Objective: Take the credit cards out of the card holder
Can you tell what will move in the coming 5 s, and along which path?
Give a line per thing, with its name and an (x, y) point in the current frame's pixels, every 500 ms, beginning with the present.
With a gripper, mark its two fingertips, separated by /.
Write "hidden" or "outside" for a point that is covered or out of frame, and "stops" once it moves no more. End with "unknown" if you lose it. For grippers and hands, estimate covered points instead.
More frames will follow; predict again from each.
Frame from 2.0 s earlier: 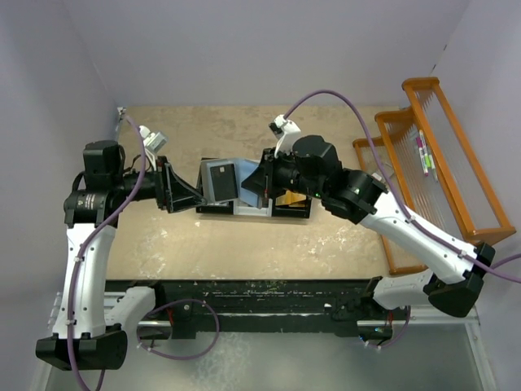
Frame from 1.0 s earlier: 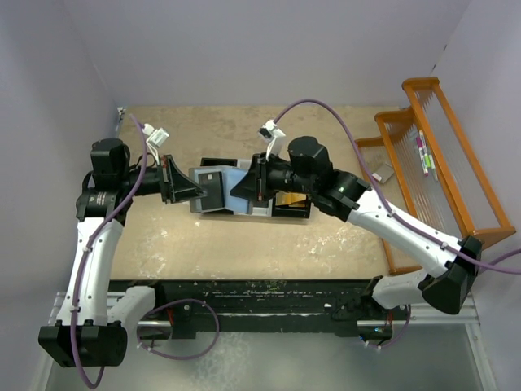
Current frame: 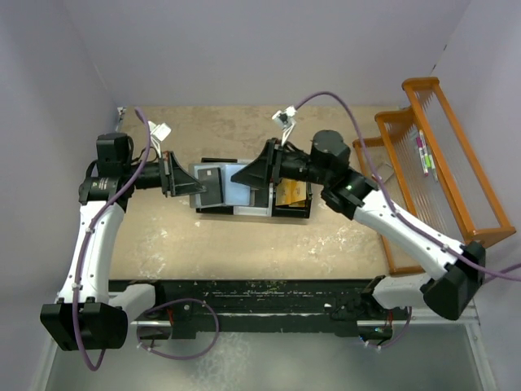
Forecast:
robot's right gripper: (232, 176)/(236, 174) (228, 186)/(231, 184) (223, 185)/(224, 184) (221, 188)/(221, 187) (221, 189)/(221, 188) (221, 186)/(221, 186) (219, 181)/(219, 181) (227, 185)/(227, 185) (229, 178)/(230, 178) (218, 184)/(219, 183) (217, 186)/(217, 186)

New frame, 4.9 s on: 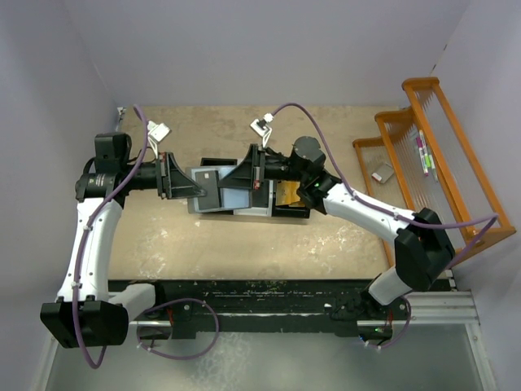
black credit card: (208, 190) (212, 193) (215, 194) (229, 190) (251, 187) (259, 190) stops
gold credit card: hidden hidden hidden hidden (205, 186) (204, 187) (204, 187) (205, 188) (205, 189) (206, 191) (208, 198)
robot's right gripper: (218, 184)/(218, 184) (221, 189)/(221, 189) (227, 191)/(227, 191) (228, 187)/(228, 187) (274, 179)/(274, 179) (262, 181)/(262, 181) (257, 186)/(257, 186) (252, 169)/(272, 168) (247, 153)/(255, 151) (231, 178)/(232, 176) (232, 185)/(232, 185)

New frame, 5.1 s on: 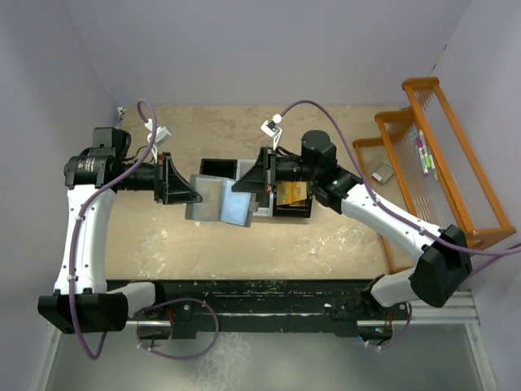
grey card holder with blue sleeves: (221, 200) (225, 200) (225, 196) (225, 194) (225, 195) (225, 195) (222, 194) (221, 196) (224, 198) (226, 198) (222, 190)
gold credit card: (209, 200) (212, 199) (214, 194) (214, 193) (215, 193) (215, 194) (213, 193) (212, 193) (214, 194) (216, 195) (214, 187)
robot's left gripper: (201, 194)/(203, 197) (201, 196)/(202, 197) (202, 193)/(202, 193) (201, 186)/(202, 188) (203, 188)/(203, 188) (204, 188)/(204, 189) (203, 188)/(203, 189) (203, 189)/(203, 189) (204, 189)/(204, 189) (204, 188)/(204, 189) (203, 182)/(203, 182)
robot's right gripper: (233, 187)/(233, 187) (237, 187)/(237, 187) (238, 183)/(238, 183) (237, 182)/(237, 182) (231, 186)/(233, 184) (230, 192)/(230, 187) (213, 181)/(219, 176) (219, 179)/(223, 177) (228, 192)/(233, 185) (258, 184)/(261, 175) (268, 160)/(272, 148)

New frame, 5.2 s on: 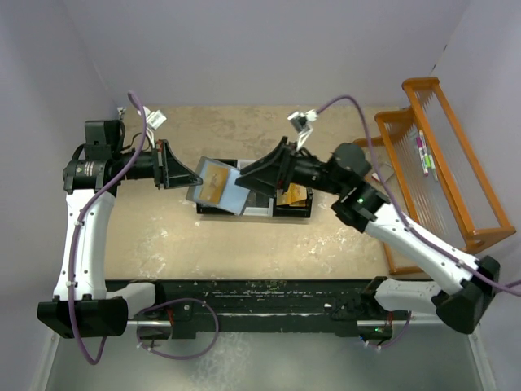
grey card holder with blue sleeves: (221, 186) (221, 183) (223, 184) (223, 187) (222, 187) (222, 184) (223, 185) (224, 186) (224, 186) (212, 193) (182, 230)
gold credit card: (213, 183) (215, 181) (218, 183) (224, 187) (249, 189) (284, 190) (296, 191) (299, 191) stops
robot's left gripper: (202, 179)/(202, 179) (204, 176)/(204, 176) (204, 177)/(204, 177) (204, 178)/(204, 178) (204, 178)/(204, 179) (202, 177)/(202, 177) (202, 179)/(202, 179) (202, 179)/(202, 179) (202, 179)/(202, 179) (198, 183)/(198, 184) (173, 224)/(173, 224)
robot's right gripper: (237, 178)/(241, 170) (226, 188)/(228, 187) (224, 186)/(223, 186) (230, 193)/(230, 193) (256, 188)/(256, 188) (289, 189)/(289, 189) (302, 193)/(302, 193) (294, 186)/(306, 189) (282, 153)/(301, 154) (238, 190)/(239, 180) (240, 192)/(252, 188)

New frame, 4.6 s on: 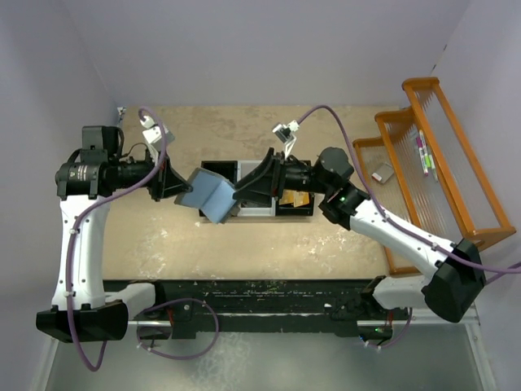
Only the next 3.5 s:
grey card holder with blue sleeves: (208, 195) (174, 241) (163, 236) stops
robot's left gripper: (192, 186)/(192, 187) (167, 229)/(167, 229) (156, 220)/(156, 221) (153, 187)/(169, 208) (157, 181)/(182, 196) (160, 206)/(187, 214) (150, 207)/(179, 210) (150, 210)/(179, 213)
robot's right gripper: (234, 193)/(235, 185) (249, 185)/(263, 183) (288, 175)/(308, 179) (319, 172)/(345, 181) (359, 176)/(388, 189) (380, 196)/(407, 213) (365, 202)/(394, 213) (355, 200)/(385, 205)

